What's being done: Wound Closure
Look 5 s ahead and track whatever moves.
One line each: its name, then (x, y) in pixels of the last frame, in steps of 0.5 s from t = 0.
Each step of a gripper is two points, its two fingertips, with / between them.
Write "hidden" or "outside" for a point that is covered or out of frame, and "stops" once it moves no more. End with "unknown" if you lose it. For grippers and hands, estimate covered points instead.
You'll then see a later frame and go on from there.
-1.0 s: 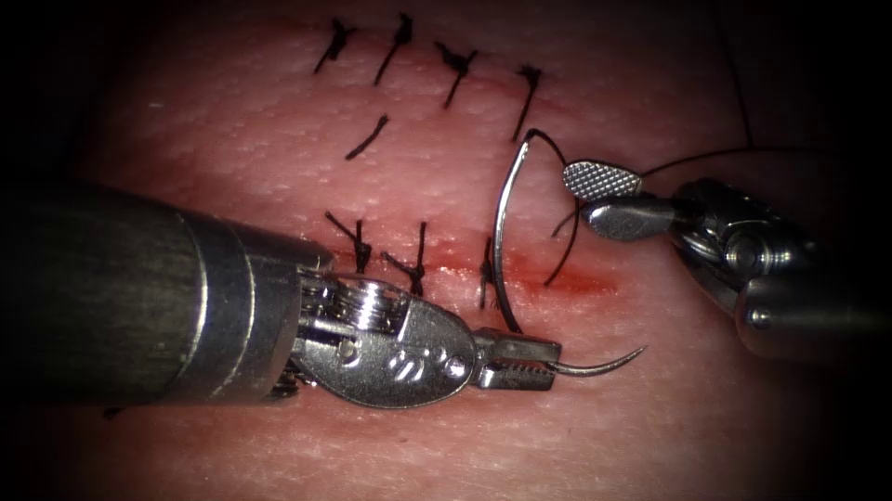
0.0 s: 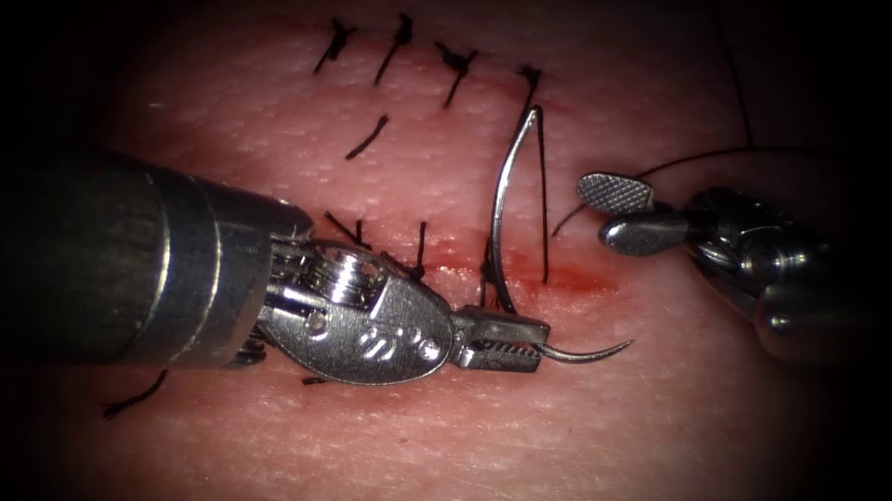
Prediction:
curved metal suture needle: (521, 269) (528, 280) (552, 296) (563, 303) (575, 305) (580, 305) (580, 295) (607, 248) (638, 199) (662, 176) (673, 190)
black suture thread: (605, 177) (610, 180) (622, 182) (627, 182) (631, 181) (633, 181) (633, 179) (641, 156) (637, 142) (638, 141) (643, 150)
left gripper: (548, 331)/(538, 363) (552, 341)/(541, 372) (571, 358)/(560, 388) (583, 363)/(569, 395) (595, 365)/(581, 397) (600, 366)/(586, 398) (601, 358)/(588, 390) (595, 289)/(577, 396) (568, 283)/(558, 373) (551, 321)/(547, 357) (555, 324)/(552, 343)
right gripper: (581, 188)/(602, 234) (573, 213)/(596, 250) (556, 209)/(580, 242) (538, 203)/(559, 238) (526, 215)/(549, 241) (520, 226)/(536, 242) (523, 226)/(532, 233) (560, 186)/(569, 191) (607, 115)/(615, 128) (657, 62)/(662, 84) (684, 73)/(685, 98)

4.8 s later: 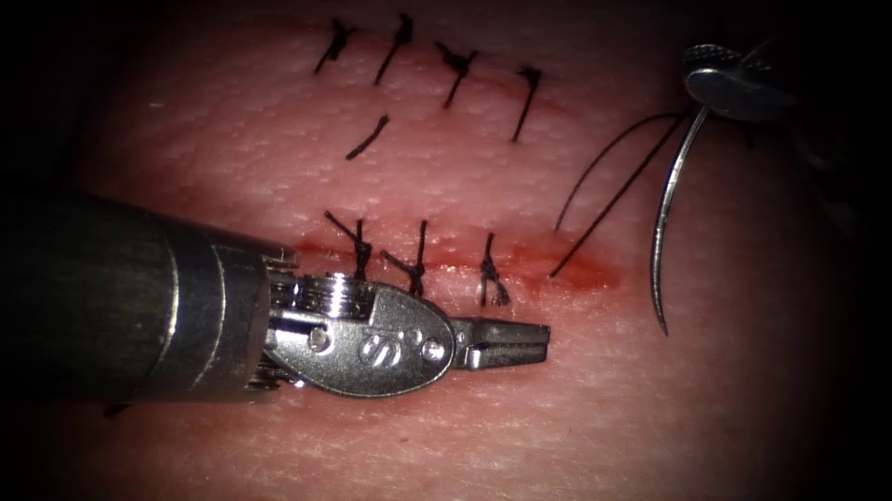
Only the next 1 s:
curved metal suture needle: (675, 178) (672, 209) (674, 217)
left gripper: (549, 334)/(546, 354) (564, 309)/(562, 327) (566, 293)/(564, 310)
right gripper: (684, 57)/(687, 81) (683, 97)/(683, 124) (687, 105)/(688, 133)

